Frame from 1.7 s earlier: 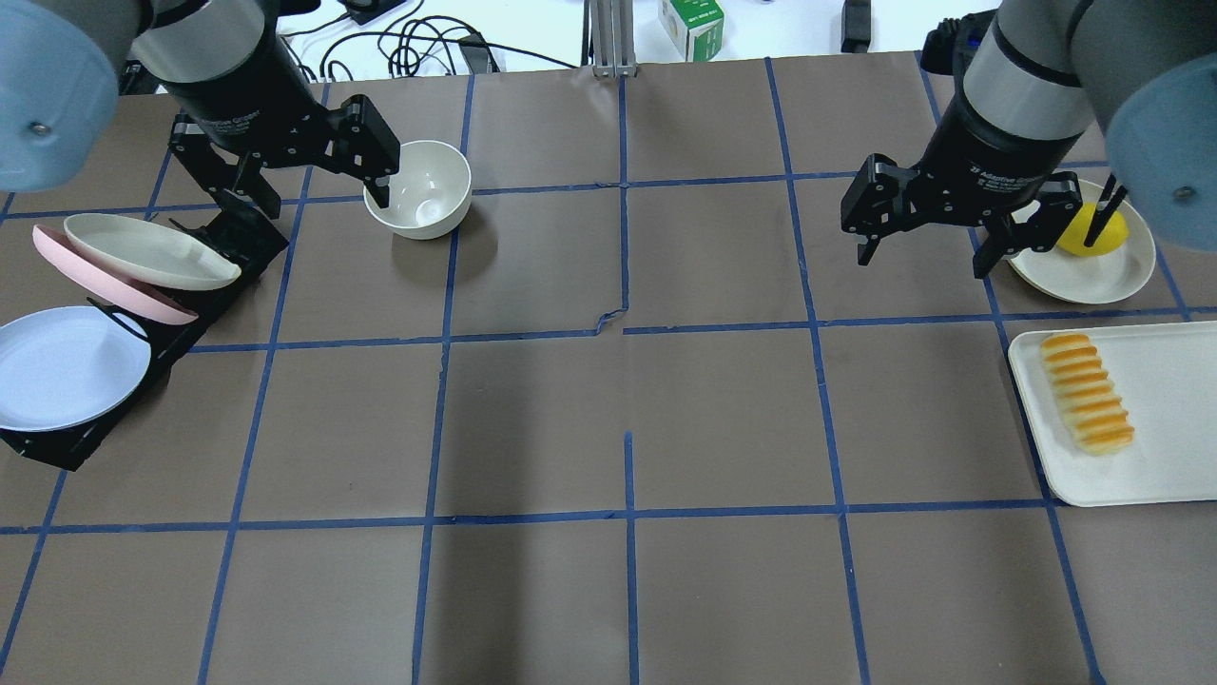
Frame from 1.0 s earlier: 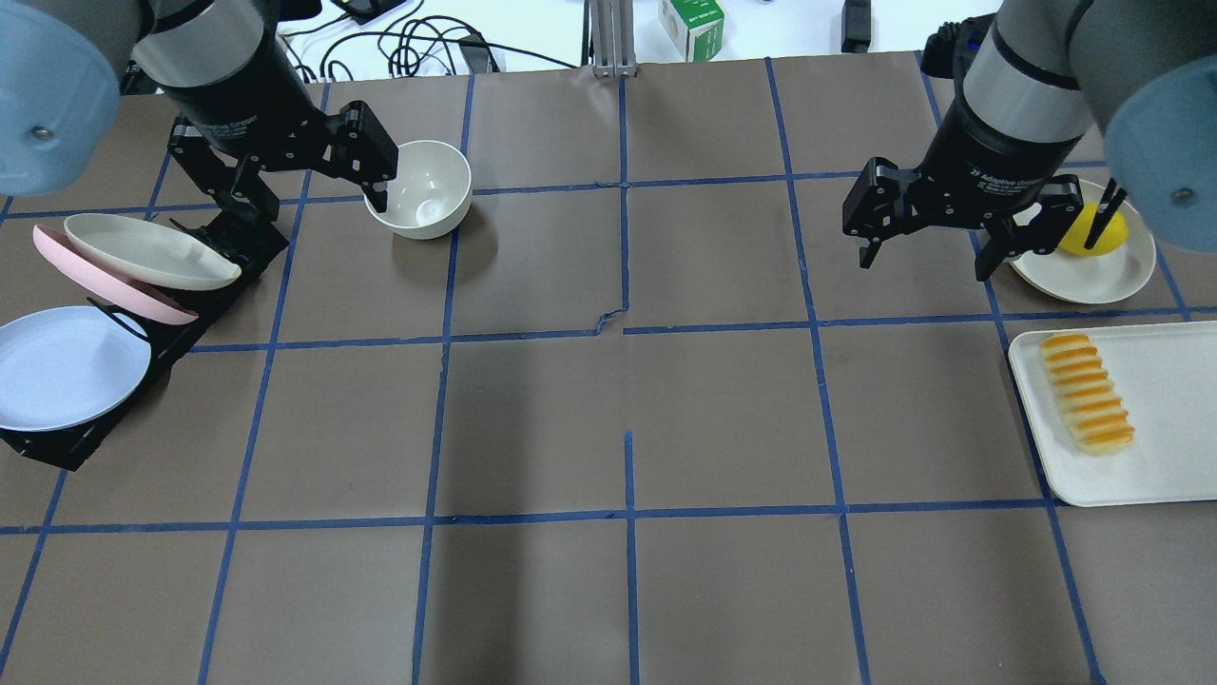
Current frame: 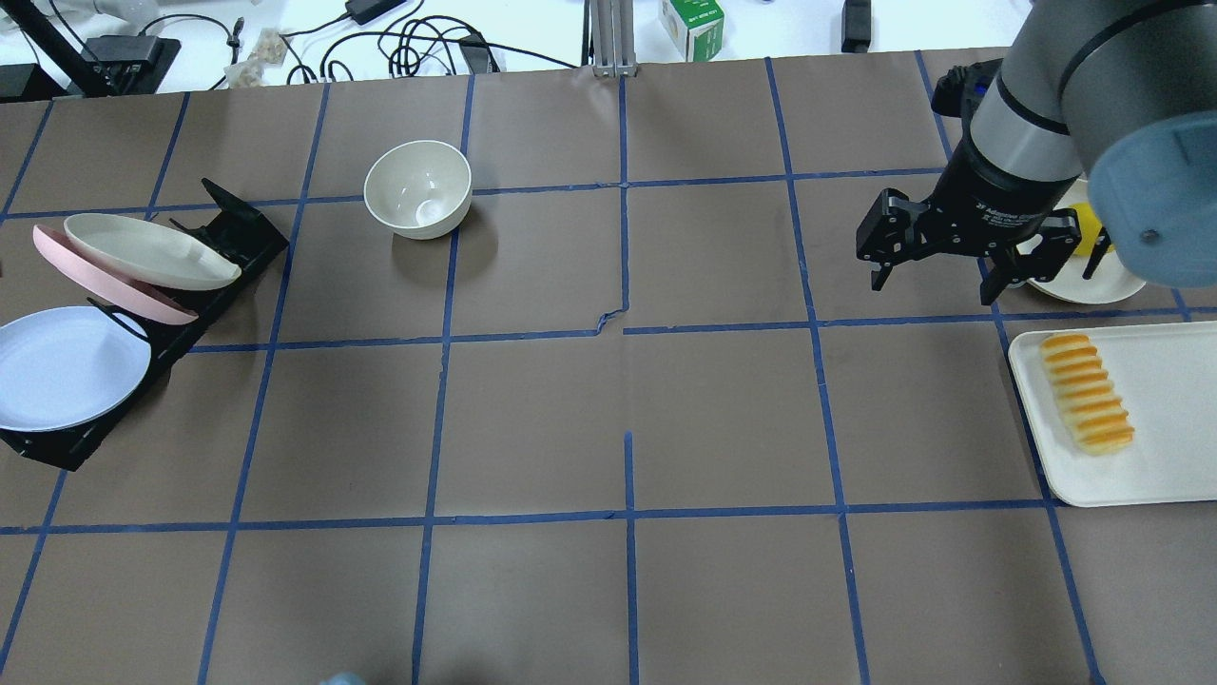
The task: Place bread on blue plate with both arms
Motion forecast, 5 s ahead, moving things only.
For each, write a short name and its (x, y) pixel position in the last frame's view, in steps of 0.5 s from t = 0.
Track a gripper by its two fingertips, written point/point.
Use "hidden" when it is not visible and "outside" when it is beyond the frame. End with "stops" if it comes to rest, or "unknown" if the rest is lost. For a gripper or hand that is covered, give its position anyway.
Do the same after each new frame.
blue plate: (63, 367) (63, 367) (63, 367) (63, 367) (63, 367) (63, 367) (54, 369) (38, 375) (116, 361) (309, 312) (501, 297)
ridged yellow bread: (1088, 392) (1088, 392) (1088, 392) (1088, 392) (1088, 392) (1087, 393) (1088, 390) (1090, 368) (1071, 314) (1020, 274) (932, 262)
robot's left gripper: outside outside outside outside outside outside outside outside outside (272, 308)/(272, 308) (465, 313)/(465, 313)
robot's right gripper: (879, 283)/(979, 297) (971, 277)/(1063, 280) (1039, 294)/(1119, 289) (1067, 326)/(1138, 319) (1063, 357)/(1130, 350) (1049, 376)/(1111, 371) (1061, 386)/(1089, 385) (1072, 358)/(1086, 357) (1061, 297)/(1072, 296) (996, 249)/(1008, 249) (903, 240)/(915, 242)

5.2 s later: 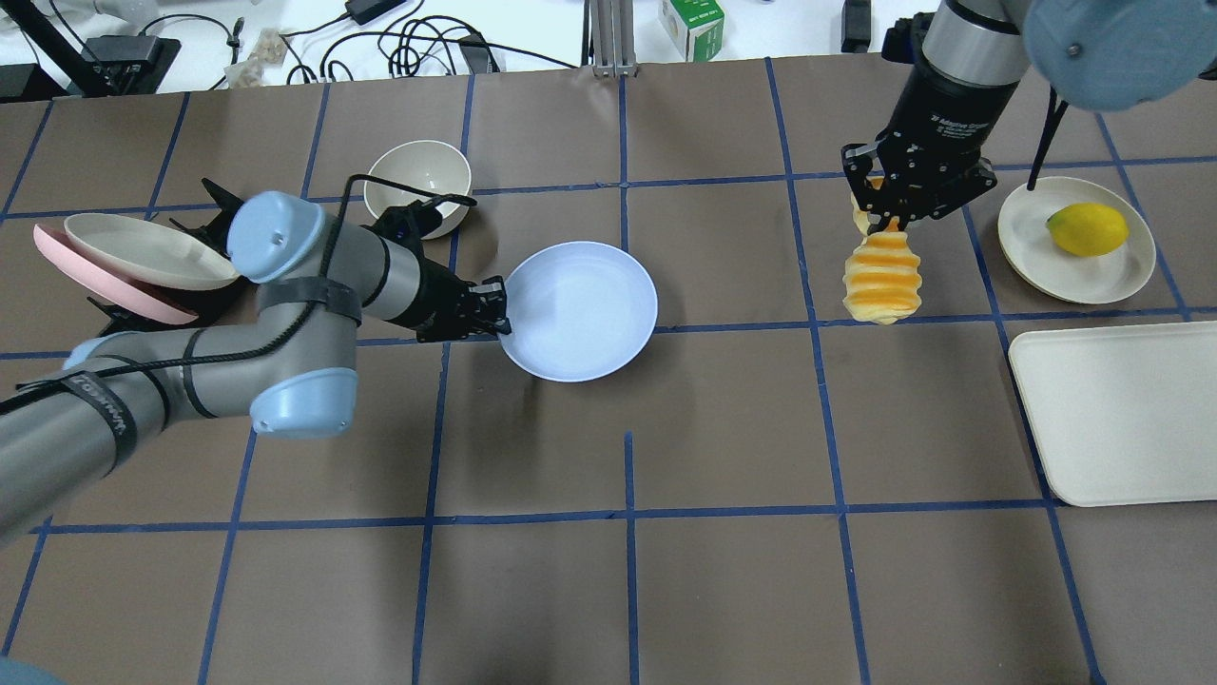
blue plate: (578, 310) (602, 332) (606, 341) stops
ridged yellow bread: (880, 261) (843, 262) (758, 282) (665, 304) (617, 326) (607, 347) (609, 365) (616, 358) stops
robot's left gripper: (508, 330)/(508, 330) (539, 358)/(539, 358) (516, 361)/(551, 349) (438, 324)/(501, 303) (361, 264)/(437, 249) (310, 236)/(398, 225) (282, 229)/(378, 224) (281, 223)/(376, 221) stops
robot's right gripper: (872, 241)/(883, 243) (803, 242)/(815, 243) (723, 254)/(733, 253) (643, 276)/(653, 276) (604, 307)/(613, 307) (598, 337)/(609, 337) (581, 345)/(622, 344) (569, 335)/(636, 335) (604, 296)/(677, 297) (755, 228)/(841, 234) (825, 195)/(922, 206)

